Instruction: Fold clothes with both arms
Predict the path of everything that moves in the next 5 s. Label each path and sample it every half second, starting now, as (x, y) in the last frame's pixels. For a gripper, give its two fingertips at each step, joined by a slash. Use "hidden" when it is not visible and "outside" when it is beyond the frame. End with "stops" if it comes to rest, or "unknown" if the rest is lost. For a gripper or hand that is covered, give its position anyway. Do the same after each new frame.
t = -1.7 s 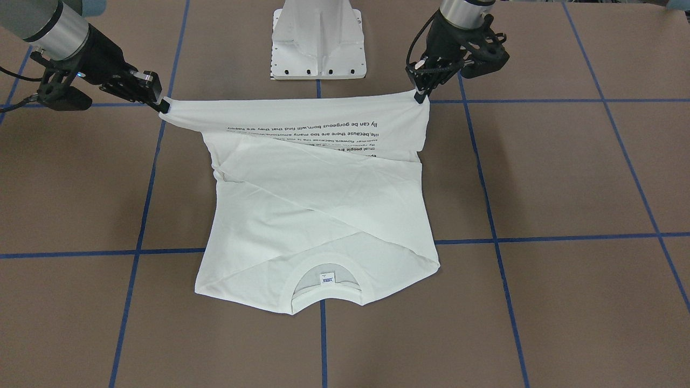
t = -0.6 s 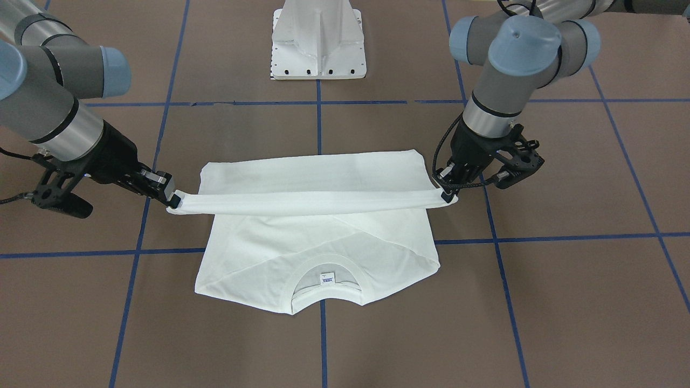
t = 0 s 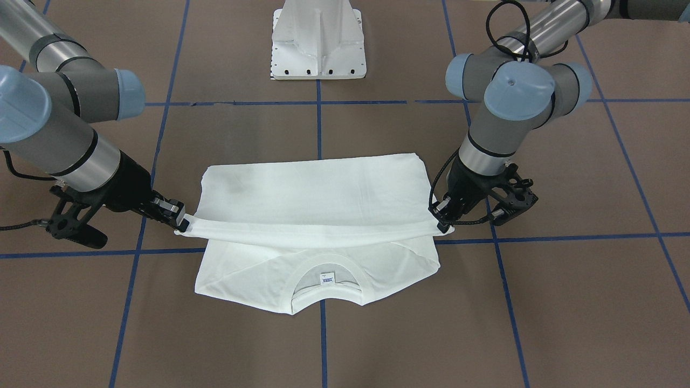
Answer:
robot's left gripper: (444, 228)/(443, 229) (446, 255)/(445, 256) (445, 269)/(443, 270) (440, 271)/(439, 272) (446, 269)/(435, 276) (460, 262)/(430, 281) (464, 252)/(433, 269) (463, 239)/(432, 256) stops
robot's right gripper: (186, 227)/(185, 227) (195, 250)/(194, 249) (203, 267)/(201, 267) (201, 270)/(200, 270) (205, 269)/(196, 266) (218, 261)/(181, 252) (229, 209)/(192, 205) (230, 187)/(195, 185) (240, 181)/(205, 179) (236, 181)/(217, 180) (219, 177)/(217, 177)

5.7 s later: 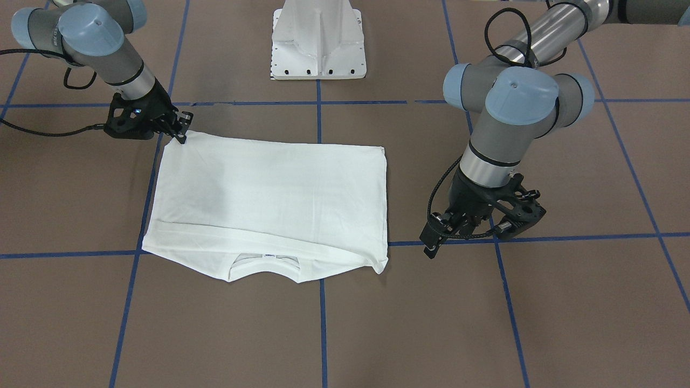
white T-shirt: (271, 206) (243, 156) (237, 142) (234, 132) (233, 128) (233, 128) (233, 128) (233, 128) (233, 128) (235, 130) (248, 140)
robot's left gripper: (462, 238)/(430, 254) (460, 236)/(427, 251) (458, 233)/(424, 247) (453, 229)/(419, 242) (403, 186)/(369, 195) (361, 138)/(331, 147) (354, 124)/(325, 132) (352, 123)/(325, 131) (348, 126)/(326, 132) (340, 132)/(333, 134) (338, 137)/(337, 138)
robot's right gripper: (186, 128)/(185, 128) (189, 72)/(188, 72) (201, 42)/(197, 42) (215, 49)/(187, 47) (215, 86)/(183, 86) (203, 108)/(171, 108) (204, 110)/(172, 111) (203, 111)/(171, 111) (201, 113)/(170, 113) (200, 115)/(168, 114) (196, 118)/(165, 117)

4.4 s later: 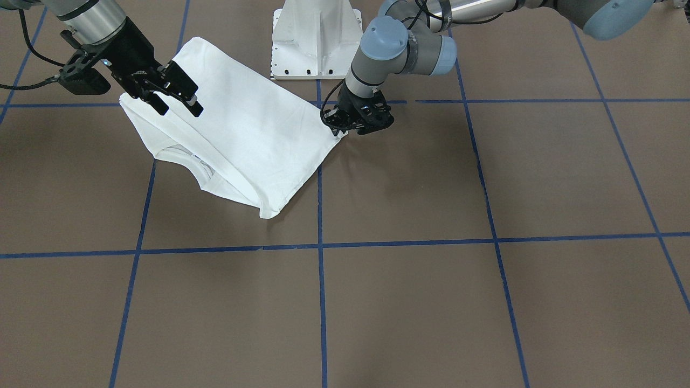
white T-shirt: (233, 128) (246, 139) (259, 149) (275, 168) (294, 195) (308, 217) (312, 227) (315, 233) stops
robot's left gripper: (341, 132)/(333, 134) (337, 135)/(336, 136) (348, 157)/(347, 157) (377, 195)/(377, 195) (394, 242)/(393, 242) (393, 293)/(392, 293) (382, 311)/(380, 311) (414, 315)/(378, 322) (459, 296)/(422, 299) (487, 256)/(451, 253) (500, 241)/(465, 236)
robot's right gripper: (200, 115)/(168, 114) (197, 118)/(165, 116) (192, 123)/(160, 121) (195, 130)/(164, 128) (204, 132)/(172, 131) (208, 132)/(175, 131) (208, 133)/(176, 132) (210, 146)/(177, 143) (231, 180)/(191, 175) (248, 207)/(205, 204) (265, 248)/(220, 244)

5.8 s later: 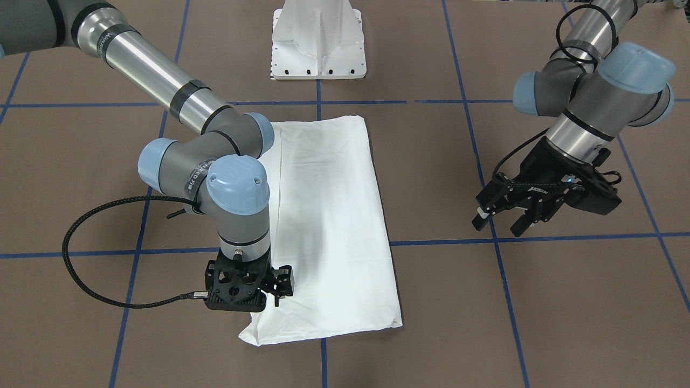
robot's right gripper: (276, 302)/(231, 300) (276, 311)/(232, 310) (273, 310)/(229, 310) (271, 307)/(227, 309) (267, 305)/(224, 307) (267, 305)/(223, 307) (267, 305)/(223, 307) (265, 305)/(221, 307) (259, 306)/(216, 309) (239, 314)/(193, 318) (226, 315)/(180, 320)

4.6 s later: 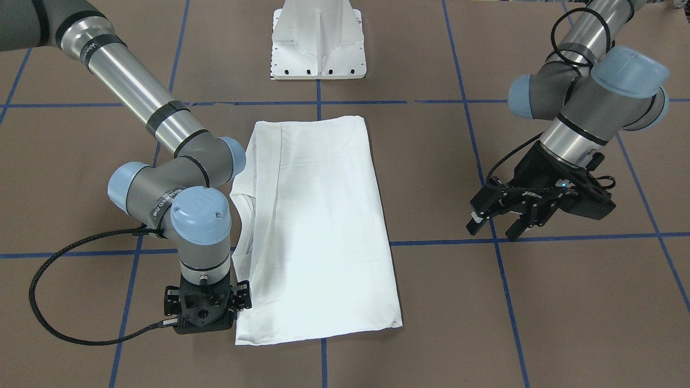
robot's right gripper: (235, 315)/(190, 319) (228, 314)/(181, 320) (258, 309)/(211, 314) (273, 290)/(229, 294) (272, 277)/(230, 280) (268, 273)/(226, 276) (257, 267)/(215, 271) (236, 263)/(194, 267) (235, 263)/(192, 268) (254, 259)/(211, 265) (266, 240)/(225, 245)

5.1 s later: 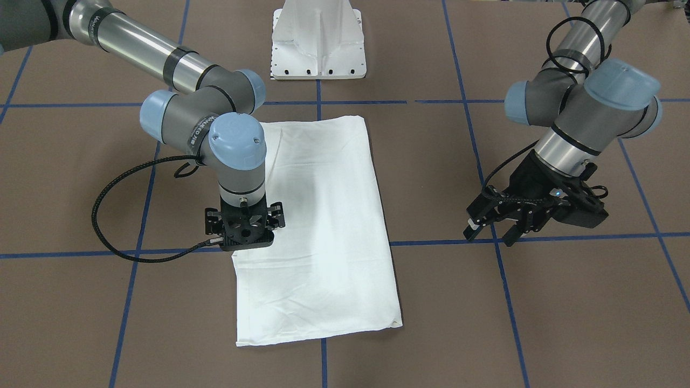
robot's left gripper: (504, 244)/(468, 239) (505, 245)/(469, 240) (506, 246)/(469, 241) (503, 245)/(467, 240) (501, 245)/(465, 240) (500, 245)/(463, 240) (494, 233)/(458, 227) (445, 171)/(413, 168) (376, 124)/(349, 129) (362, 107)/(337, 115) (364, 111)/(339, 119)
robot's right gripper: (268, 235)/(226, 240) (269, 221)/(229, 225) (262, 214)/(222, 217) (247, 196)/(207, 198) (235, 193)/(196, 194) (236, 186)/(196, 188) (239, 160)/(197, 165) (239, 126)/(196, 134) (235, 111)/(192, 119) stops

